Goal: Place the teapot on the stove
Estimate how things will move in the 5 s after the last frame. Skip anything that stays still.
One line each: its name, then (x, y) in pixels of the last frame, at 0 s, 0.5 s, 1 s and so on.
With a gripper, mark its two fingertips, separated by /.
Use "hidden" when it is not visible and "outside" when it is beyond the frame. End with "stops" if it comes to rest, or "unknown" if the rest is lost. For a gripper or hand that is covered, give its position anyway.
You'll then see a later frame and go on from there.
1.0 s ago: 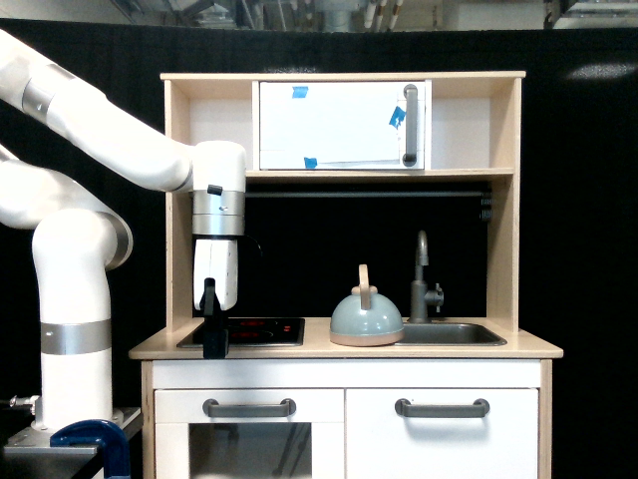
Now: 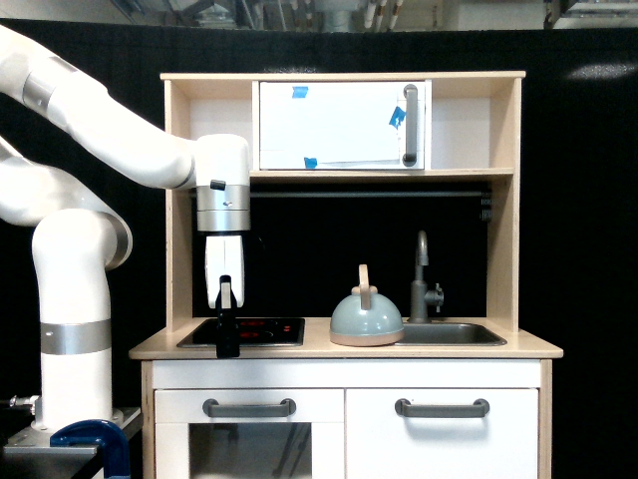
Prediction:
gripper: (228, 341)/(227, 353) (260, 330)/(278, 340) (303, 302)/(345, 310) (328, 291)/(383, 298) (335, 286)/(392, 292) (329, 277)/(385, 282) (327, 274)/(382, 278) (329, 274)/(384, 278) (335, 275)/(387, 279) (339, 280)/(390, 283) (341, 280)/(392, 284)

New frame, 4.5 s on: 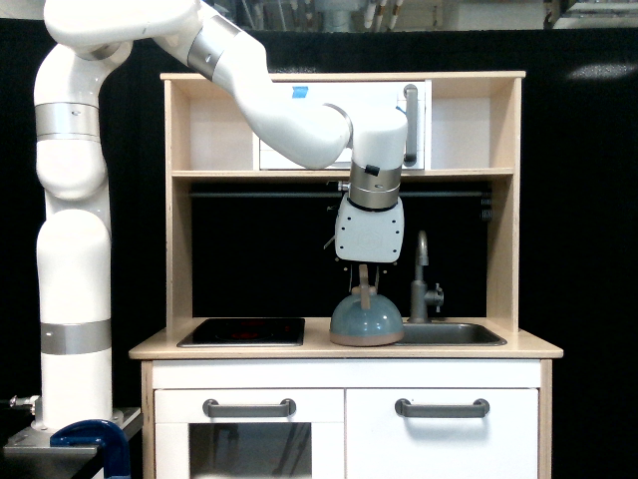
blue-green teapot: (366, 313) (366, 313) (365, 313) (365, 312) (346, 302) (298, 293) (254, 290) (241, 302) (245, 306) (249, 309) (249, 310)
gripper: (339, 280)/(390, 283) (341, 280)/(392, 284) (361, 287)/(371, 288) (365, 286)/(365, 286) (345, 276)/(345, 276) (299, 270)/(299, 270) (256, 268)/(256, 268) (243, 276)/(243, 276) (245, 276)/(245, 276) (225, 270)/(263, 272) (220, 268)/(268, 272)

